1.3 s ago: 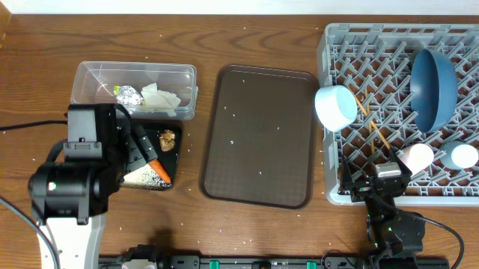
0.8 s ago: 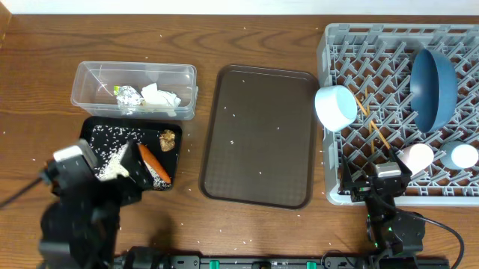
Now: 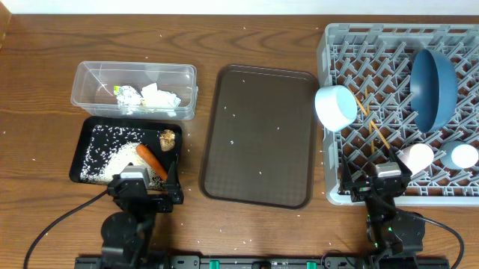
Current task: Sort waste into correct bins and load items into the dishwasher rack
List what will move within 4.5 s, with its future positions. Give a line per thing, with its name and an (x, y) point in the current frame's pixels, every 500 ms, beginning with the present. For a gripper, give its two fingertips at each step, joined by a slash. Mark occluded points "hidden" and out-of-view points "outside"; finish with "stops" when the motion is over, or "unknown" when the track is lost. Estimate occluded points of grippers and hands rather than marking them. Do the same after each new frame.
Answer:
robot's left gripper: (134, 165)/(173, 163) (140, 160)/(178, 158) (140, 160)/(178, 158) (140, 160)/(178, 158) (129, 156)/(168, 151) stops

